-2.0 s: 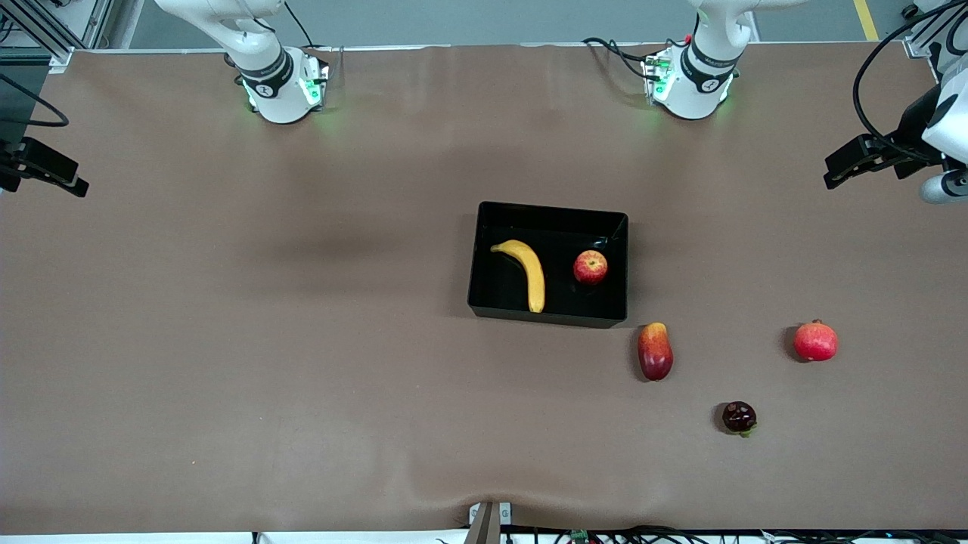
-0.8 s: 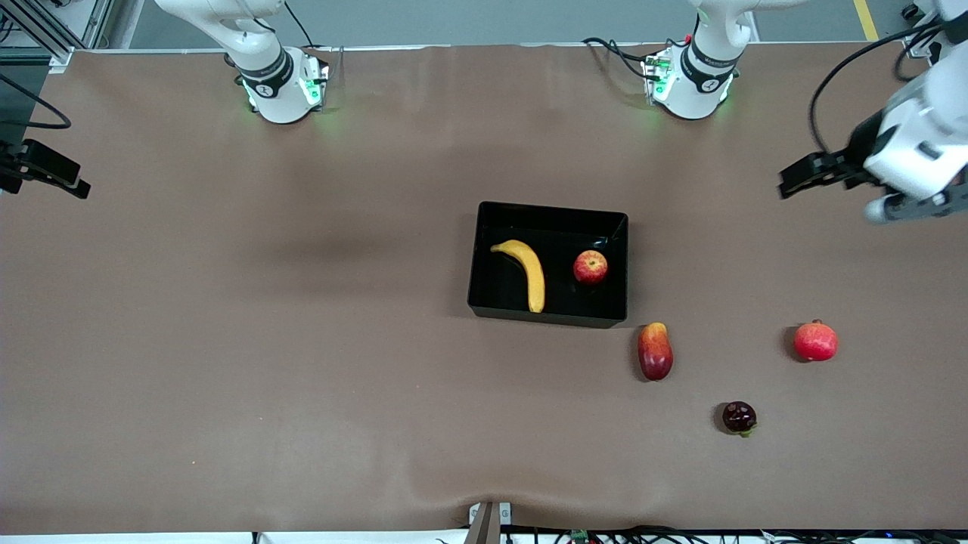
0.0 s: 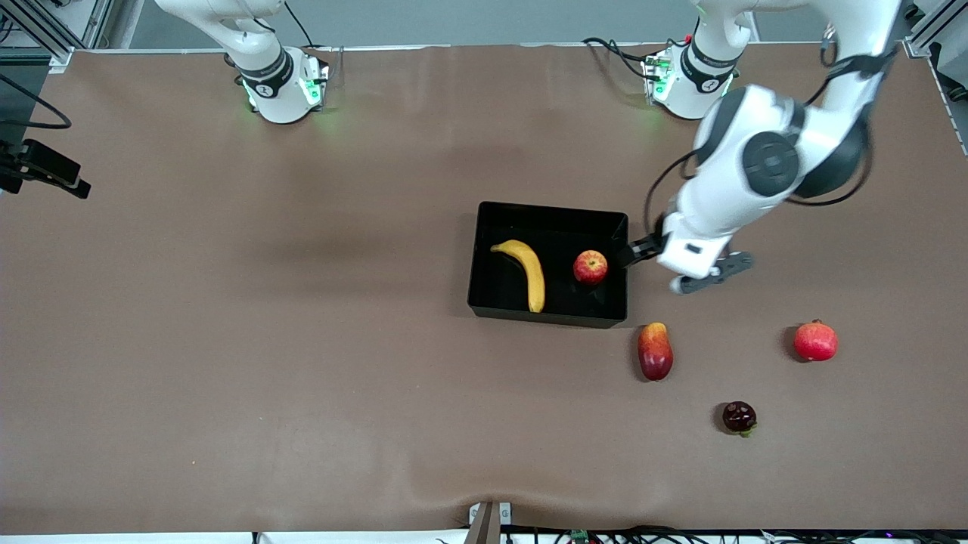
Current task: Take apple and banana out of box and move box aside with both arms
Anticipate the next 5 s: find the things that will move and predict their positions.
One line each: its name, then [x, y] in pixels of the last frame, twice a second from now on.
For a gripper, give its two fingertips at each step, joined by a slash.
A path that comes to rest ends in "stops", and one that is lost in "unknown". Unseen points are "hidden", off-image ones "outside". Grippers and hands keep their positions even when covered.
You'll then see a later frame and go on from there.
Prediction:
red apple: [590, 267] hidden hidden hidden hidden [675, 288] [756, 314] [748, 332] stops
robot's left gripper: [627, 262]/[669, 245] [585, 274]/[618, 247] [574, 280]/[601, 252] [576, 278]/[599, 254] [577, 282]/[601, 259] [667, 292]/[700, 272] [743, 320]/[773, 305] [736, 337]/[766, 326] [739, 340]/[772, 328] [732, 329]/[774, 315] [627, 284]/[672, 275]

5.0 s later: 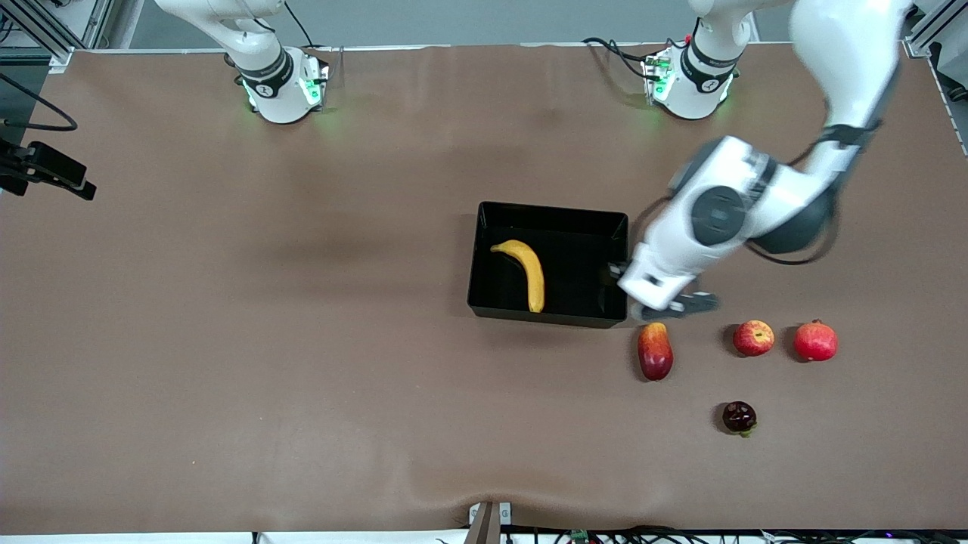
yellow banana: [525, 270] [525, 270] [525, 270] [526, 270] [534, 278] [585, 303] [667, 322] [704, 321] [698, 314] stops
black box: [549, 264] [549, 264] [549, 264] [549, 264] [551, 273] [552, 282] [552, 283] [552, 283] [552, 283] [533, 291] [408, 313]
robot's left gripper: [615, 280]/[660, 273] [532, 266]/[574, 265] [515, 273]/[554, 271] [520, 274]/[546, 272] [531, 279]/[547, 277] [575, 307]/[594, 305] [688, 333]/[707, 331] [706, 322]/[723, 319] [698, 317]/[714, 315] [695, 326]/[729, 322] [761, 321]/[813, 309]
robot's right gripper: [27, 189]/[91, 194] [49, 203]/[111, 205] [66, 224]/[129, 224] [210, 282]/[265, 272] [297, 304]/[345, 295] [357, 301]/[403, 293] [425, 310]/[466, 299] [451, 302]/[490, 289] [460, 299]/[484, 293] [463, 304]/[464, 303] [336, 320]/[338, 320]

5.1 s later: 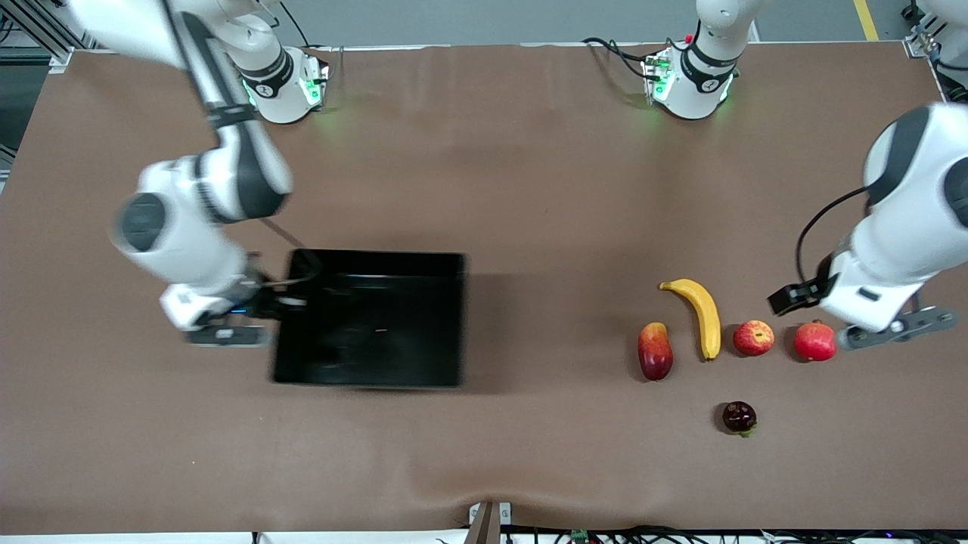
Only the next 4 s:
black box: [371, 319] [217, 319] [211, 321] [206, 323] stops
robot's left gripper: [779, 311]/[834, 297] [813, 268]/[872, 254] [847, 230]/[913, 224] [838, 208]/[907, 199] [839, 188]/[906, 179] [841, 173]/[909, 163] [839, 174]/[907, 164] [848, 170]/[917, 163] [850, 170]/[918, 163]
robot's right gripper: [293, 321]/[295, 321] [146, 317]/[147, 317] [137, 315]/[138, 315] [127, 324]/[139, 325] [96, 336]/[139, 331] [105, 273]/[158, 270] [80, 191]/[135, 192] [72, 188]/[128, 191] [67, 183]/[123, 188]

